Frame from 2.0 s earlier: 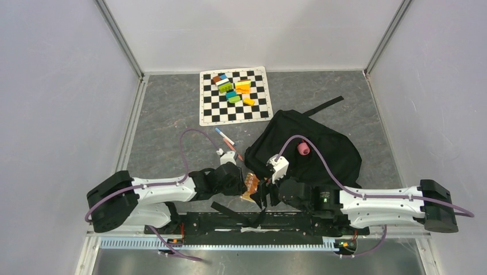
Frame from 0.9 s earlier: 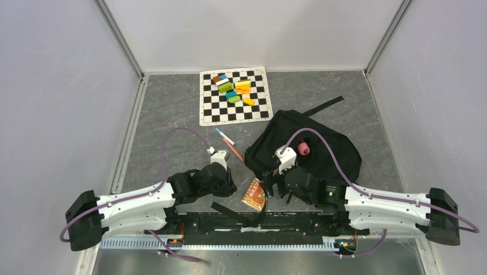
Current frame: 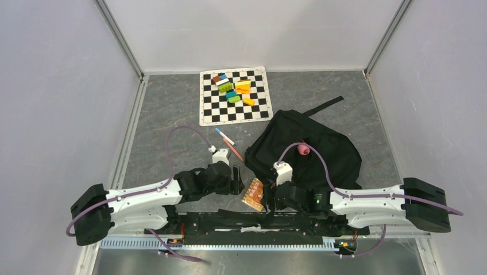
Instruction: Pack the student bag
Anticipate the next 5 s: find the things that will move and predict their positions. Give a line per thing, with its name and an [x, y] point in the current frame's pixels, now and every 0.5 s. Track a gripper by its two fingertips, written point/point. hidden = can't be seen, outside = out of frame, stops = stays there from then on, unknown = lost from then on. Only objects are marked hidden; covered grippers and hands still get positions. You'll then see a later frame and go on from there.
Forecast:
orange spiral notebook: [255, 194] [255, 194] [255, 194] [255, 194] [251, 192] [246, 192] [243, 193] [238, 187] [241, 197] [244, 202] [262, 174]
robot's left gripper: [227, 185]/[243, 186] [235, 184]/[250, 186] [230, 181]/[248, 183] [229, 186]/[247, 187] [232, 183]/[246, 182] [243, 182]/[252, 179] [242, 186]/[246, 184] [237, 179]/[239, 178] [247, 190]/[248, 191] [250, 195]/[251, 196] [248, 177]/[257, 188]
robot's right gripper: [261, 201]/[277, 193] [260, 197]/[276, 191] [253, 201]/[268, 197] [256, 198]/[270, 198] [253, 188]/[264, 188] [248, 188]/[259, 188] [244, 190]/[254, 190] [250, 189]/[266, 183] [250, 186]/[257, 168] [252, 198]/[252, 192] [260, 177]/[260, 177]

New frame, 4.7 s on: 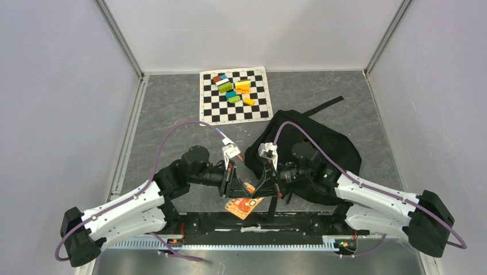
orange spiral notebook: [245, 201] [280, 147] [314, 141] [313, 150] [305, 154] [300, 156] [298, 154] [297, 154] hidden hidden hidden
robot's left gripper: [250, 193]/[251, 195] [255, 166]/[268, 176] [282, 162]/[299, 169] [286, 156]/[298, 160] [290, 159]/[290, 159] [290, 161]/[290, 161] [292, 160]/[292, 160] [291, 159]/[291, 159] [291, 159]/[291, 159] [291, 160]/[291, 160] [275, 152]/[292, 159]
robot's right gripper: [252, 194]/[252, 194] [285, 150]/[285, 150] [325, 138]/[325, 138] [317, 154]/[317, 154] [310, 157]/[310, 157] [303, 161]/[303, 161] [294, 157]/[294, 157] [293, 156]/[302, 158] [297, 160]/[301, 160] [292, 157]/[294, 156] [294, 159]/[314, 156]

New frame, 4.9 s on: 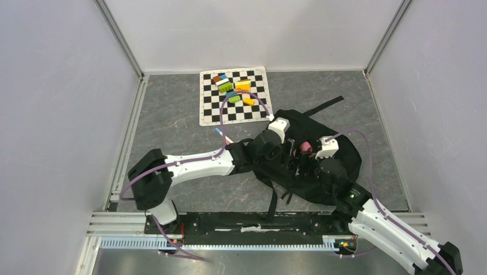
red pen: [234, 150] [234, 150] [234, 150] [234, 150] [234, 150] [234, 150] [232, 152] [240, 142] [268, 136] [282, 146] [296, 157]
robot's left gripper: [278, 152]/[294, 158] [247, 146]/[267, 151] [197, 128]/[216, 125] [185, 131]/[206, 130] [183, 130]/[204, 129] [183, 130]/[204, 129] [183, 130]/[204, 129] [192, 130]/[213, 130] [217, 114]/[236, 115] stops
robot's right gripper: [294, 159]/[312, 156] [291, 146]/[312, 139] [247, 158]/[260, 145] [230, 157]/[237, 148] [236, 154]/[241, 148] [237, 154]/[240, 151] [237, 155]/[237, 155] [234, 143]/[234, 143] [299, 153]/[299, 153] [318, 174]/[318, 174] [311, 170]/[311, 170]

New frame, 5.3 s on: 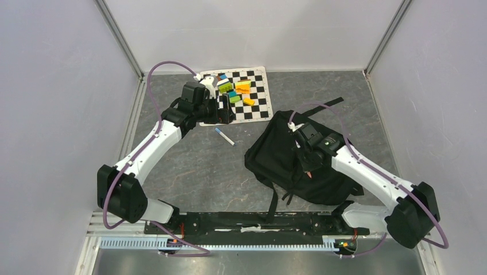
red pen: [303, 163] [298, 158] [294, 159] hidden [294, 157] [295, 155] hidden hidden hidden hidden hidden
robot's left gripper: [216, 116]/[235, 117] [216, 116]/[235, 117] [216, 117]/[235, 117] [216, 117]/[235, 117] [216, 117]/[235, 117] [215, 116]/[234, 117] [204, 111]/[224, 111] [190, 108]/[209, 103] stops
robot's right gripper: [307, 168]/[307, 168] [300, 156]/[300, 156] [298, 151]/[298, 151] [296, 147]/[296, 147] [295, 150]/[299, 148] [298, 155]/[308, 150] [278, 136]/[288, 130] [242, 142]/[249, 136] [228, 141]/[234, 135] [231, 144]/[234, 141] [233, 142]/[233, 142]

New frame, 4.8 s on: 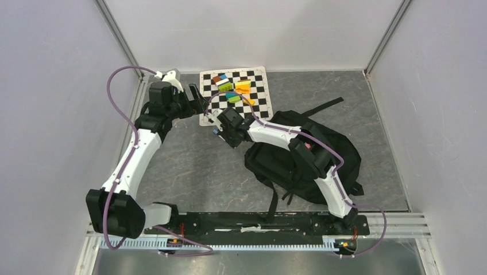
white marker with blue cap: [223, 138] [239, 126] [288, 147] hidden hidden hidden [294, 162] hidden hidden hidden hidden
robot's left gripper: [189, 108]/[208, 103] [187, 108]/[206, 104] [188, 108]/[206, 104] [188, 108]/[207, 104] [188, 108]/[207, 104] [188, 108]/[207, 104] [190, 109]/[209, 104] [217, 117]/[235, 117] [243, 149]/[260, 156] [261, 162]/[277, 174] [269, 168]/[285, 181]
robot's right gripper: [232, 143]/[232, 143] [252, 134]/[252, 134] [309, 160]/[309, 160] [318, 175]/[318, 175] [310, 165]/[310, 165] [299, 154]/[299, 154] [292, 156]/[305, 148] [303, 170]/[317, 162] [304, 171]/[322, 165] [307, 164]/[326, 161] [309, 167]/[329, 165]

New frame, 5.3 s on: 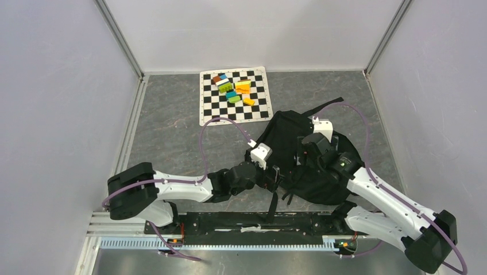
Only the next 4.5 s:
robot's left gripper: [267, 164]/[284, 176] [268, 164]/[285, 176] [277, 174]/[292, 188] [289, 179]/[293, 182] [290, 180]/[290, 180] [290, 181]/[290, 181] [290, 181]/[290, 181] [290, 181]/[290, 181] [289, 181]/[289, 181] [286, 185]/[286, 185]
robot's right gripper: [302, 154]/[324, 154] [308, 165]/[322, 165] [307, 169]/[315, 170] [307, 169]/[315, 170] [302, 159]/[320, 158] [294, 160]/[307, 156] [295, 164]/[304, 160] [296, 166]/[297, 166] [298, 157]/[298, 157] [305, 146]/[305, 146]

